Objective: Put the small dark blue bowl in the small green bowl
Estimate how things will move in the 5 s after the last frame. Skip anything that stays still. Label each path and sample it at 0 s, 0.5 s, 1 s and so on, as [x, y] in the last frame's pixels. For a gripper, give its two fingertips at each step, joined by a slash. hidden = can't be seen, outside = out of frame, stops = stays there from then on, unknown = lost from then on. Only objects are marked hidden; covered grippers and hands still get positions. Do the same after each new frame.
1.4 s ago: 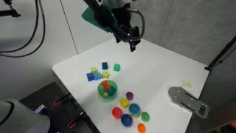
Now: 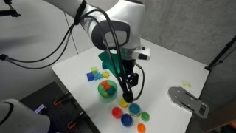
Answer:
small dark blue bowl: [127, 120] [127, 120] [127, 120] hidden hidden hidden [128, 120] [129, 119] [131, 117] [132, 116] hidden
gripper: [129, 88]/[120, 77] [125, 108]/[118, 94] [126, 123]/[120, 109] outside/[122, 119] outside/[126, 123] outside/[128, 120] [132, 128]/[128, 119] [130, 125]/[129, 123] [130, 123]/[130, 122] [137, 118]/[136, 117] [142, 111]/[141, 109]

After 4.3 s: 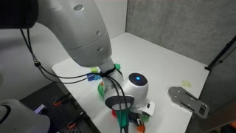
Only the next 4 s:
small dark blue bowl: [132, 116] hidden hidden hidden hidden hidden hidden hidden [136, 109]
gripper: [133, 122]/[133, 120] [141, 114]/[140, 113] [142, 109]/[141, 107] [140, 109]/[139, 108] [138, 109]/[137, 108] [138, 113]/[136, 108] [139, 107]/[132, 95] [133, 92]/[124, 82] [127, 78]/[115, 69]

